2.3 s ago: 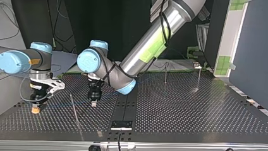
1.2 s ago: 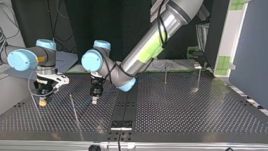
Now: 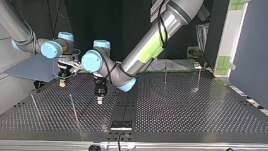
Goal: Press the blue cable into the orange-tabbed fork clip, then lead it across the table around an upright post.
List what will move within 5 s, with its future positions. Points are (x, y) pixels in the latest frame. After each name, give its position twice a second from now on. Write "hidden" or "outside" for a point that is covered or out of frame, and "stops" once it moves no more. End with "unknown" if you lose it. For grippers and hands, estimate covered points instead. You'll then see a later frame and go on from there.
blue cable: (107, 93) (105, 93) (102, 92) (100, 93) (99, 92) (98, 92) stops
robot's left gripper: (101, 100) (101, 100) (100, 100) (98, 100) (100, 98) (102, 97) (104, 95) (107, 94) (103, 94) stops
robot's right gripper: (64, 83) (66, 78) (66, 72) (68, 68) (67, 63) (70, 60) stops

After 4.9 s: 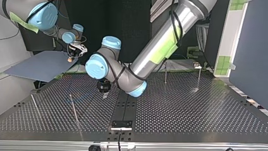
blue cable: (97, 92) (97, 90) (96, 88) (96, 86) stops
robot's left gripper: (103, 94) (101, 82) (102, 83) (96, 77) (89, 67) (105, 81) (123, 89) (126, 81) (125, 72) (127, 65) (122, 48)

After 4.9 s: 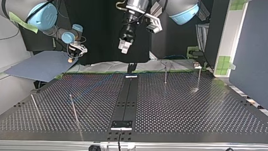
robot's left gripper: (123, 50) (111, 47) (106, 52) (101, 56) (92, 57) (90, 61) (79, 72) (73, 79) (80, 83) (76, 78) (80, 75)

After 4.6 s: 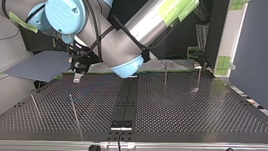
robot's left gripper: (77, 77) (80, 75) (82, 76) (91, 78) (89, 78) (80, 75) (81, 80) (81, 80) (82, 80) (82, 80) (84, 81)

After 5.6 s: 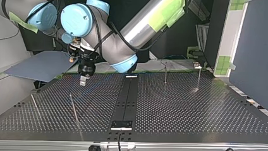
robot's left gripper: (85, 81) (85, 81) (86, 75) (89, 75) (93, 70) (100, 64) (106, 57) (112, 51) (120, 42) (132, 34) (146, 32)

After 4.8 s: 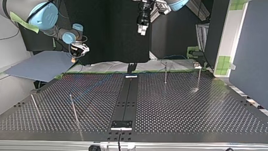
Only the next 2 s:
robot's left gripper: (142, 33) (151, 32) stops

